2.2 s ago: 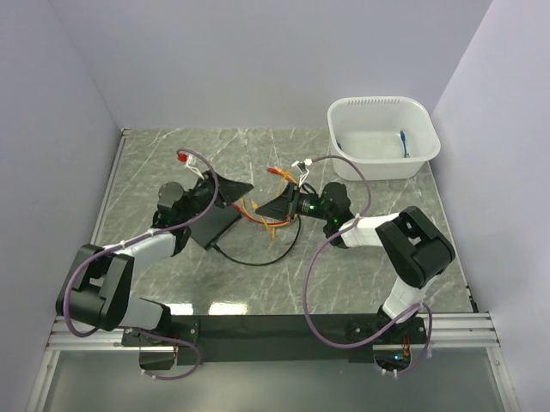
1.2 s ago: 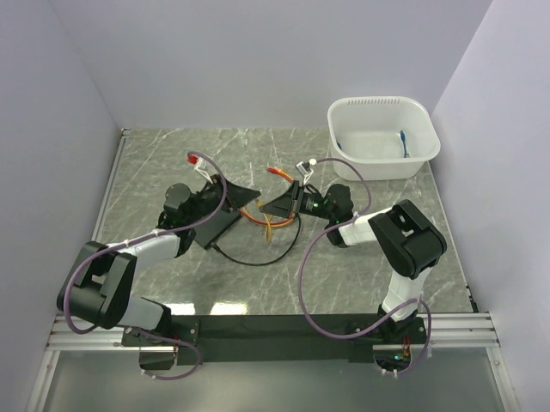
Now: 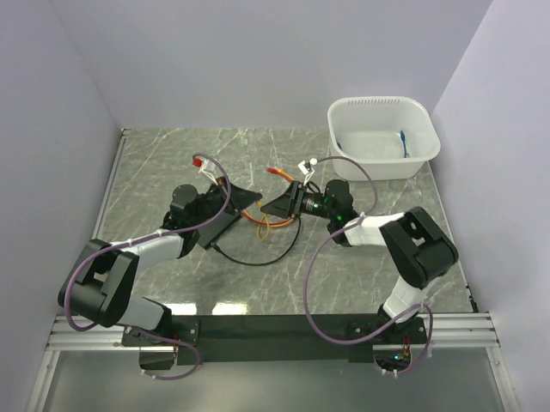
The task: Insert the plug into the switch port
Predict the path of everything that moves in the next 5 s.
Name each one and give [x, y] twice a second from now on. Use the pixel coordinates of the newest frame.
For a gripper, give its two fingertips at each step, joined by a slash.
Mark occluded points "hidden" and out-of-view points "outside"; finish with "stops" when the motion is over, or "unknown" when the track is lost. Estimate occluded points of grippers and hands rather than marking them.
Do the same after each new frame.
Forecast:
yellow ethernet cable: [266, 221] [253, 211] [249, 212] [247, 213] [247, 213] [247, 213] [247, 213] [247, 214] [247, 214] [253, 214] [261, 216]
robot's left gripper: [260, 195]/[260, 195] [231, 187]/[231, 187] [216, 192]/[216, 192] [216, 195]/[216, 195] [217, 195]/[217, 195] [216, 196]/[216, 196] [216, 196]/[216, 196] [216, 195]/[216, 195] [216, 195]/[216, 195] [215, 202]/[218, 198] [208, 203]/[211, 198]
robot's right gripper: [261, 207]/[265, 207] [245, 197]/[254, 192] [227, 200]/[234, 196] [224, 204]/[230, 200] [221, 208]/[226, 204] [219, 207]/[223, 205] [220, 207]/[224, 205] [219, 206]/[224, 204] [220, 206]/[221, 205] [229, 213]/[230, 212] [235, 234]/[236, 233]

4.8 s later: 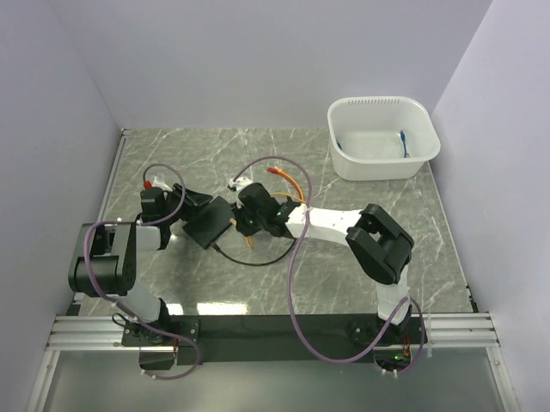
robot's right gripper: [238, 229]/[240, 228] [231, 241]/[232, 240] [229, 245]/[230, 244] [227, 243]/[229, 243] [225, 242]/[226, 242] stops

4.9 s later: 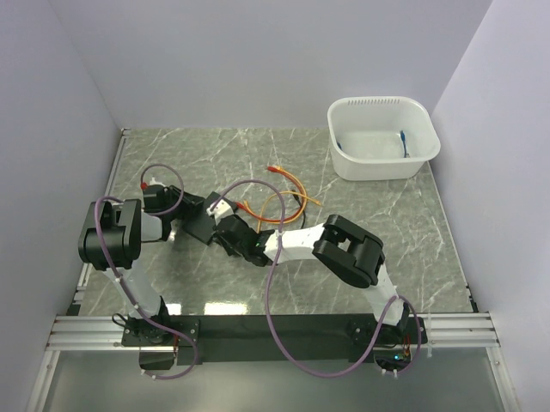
black network switch: [210, 218] [210, 219] [210, 221] [210, 220] [210, 220] [212, 216] [210, 207] [208, 204] [204, 201] [199, 200] [203, 204]
black ethernet cable: [270, 239] [269, 241] [269, 242] [269, 242] [269, 242] [271, 236] [262, 236] [257, 238] stops
robot's left gripper: [201, 202]/[203, 199] [203, 201]/[205, 198] [208, 200]/[210, 197] [209, 199]/[212, 197] [211, 198]/[213, 196] [210, 196]/[213, 193] [212, 193]/[214, 191] [226, 199]/[228, 197] [229, 209]/[232, 206] [200, 167]/[203, 164] [198, 185]/[200, 181]
robot's right gripper: [224, 240]/[225, 239] [223, 240]/[225, 239] [222, 241]/[223, 240] [223, 241]/[224, 240] [224, 240]/[225, 239] [228, 232]/[229, 231] [220, 226]/[221, 225] [203, 224]/[210, 218] [211, 226]/[226, 215] [225, 211]/[241, 203] [234, 214]/[250, 207]

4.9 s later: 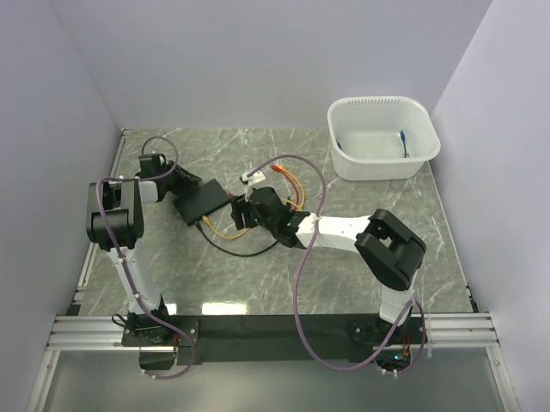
black network switch: [202, 203] [206, 214] stops
red ethernet cable: [274, 199] [274, 199] [274, 200] [274, 201] [274, 201] [274, 201] [274, 204] [274, 208] stops
robot's left gripper: [197, 183]/[200, 180] [200, 198]/[202, 194] [198, 201]/[200, 198] stops
robot's right gripper: [232, 214]/[249, 207] [238, 211]/[252, 204] [230, 205]/[242, 199] [232, 198]/[242, 192] [231, 199]/[239, 195] [234, 198]/[236, 197] [241, 202]/[242, 201] [246, 196]/[247, 196] [244, 210]/[250, 207] [232, 205]/[242, 201] [237, 211]/[246, 208]

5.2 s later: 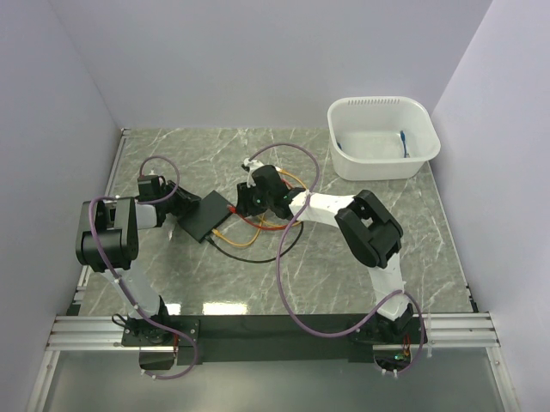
robot's left gripper: [197, 201]/[199, 198] [197, 201]/[199, 198] [196, 201]/[198, 198] [191, 184]/[193, 181] [191, 184]/[193, 181] [190, 183]/[193, 180] [190, 185]/[193, 182] [191, 186]/[194, 184] [200, 183]/[202, 181] [213, 183]/[215, 182] [209, 183]/[211, 182]
robot's right gripper: [236, 211]/[244, 208] [237, 212]/[240, 211] [241, 215]/[241, 215] [247, 208]/[250, 207] [229, 216]/[236, 212] [236, 215]/[244, 211] [237, 218]/[244, 215] [239, 219]/[239, 219] [233, 220]/[233, 220] stops

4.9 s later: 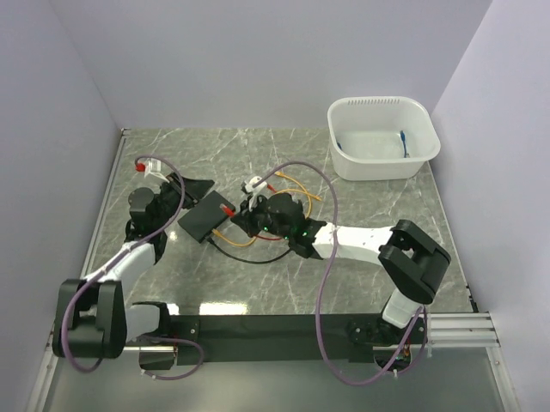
robot's left gripper: [209, 182]/[212, 181] [214, 201]/[217, 200] [227, 204]/[231, 202] [234, 201]/[234, 201] [236, 202]/[237, 202] [239, 203]/[239, 203] [239, 202]/[240, 202] [228, 198]/[235, 195] [199, 187]/[204, 182] [192, 193]/[196, 189] [197, 193]/[200, 189]
robot's right gripper: [233, 217]/[233, 217] [237, 217]/[237, 217] [237, 218]/[237, 218] [238, 218]/[238, 218] [232, 224]/[244, 213] [238, 214]/[245, 209] [241, 212]/[241, 212] [242, 210]/[243, 210] [237, 213]/[238, 212] [237, 217]/[238, 216] [235, 228]/[236, 227]

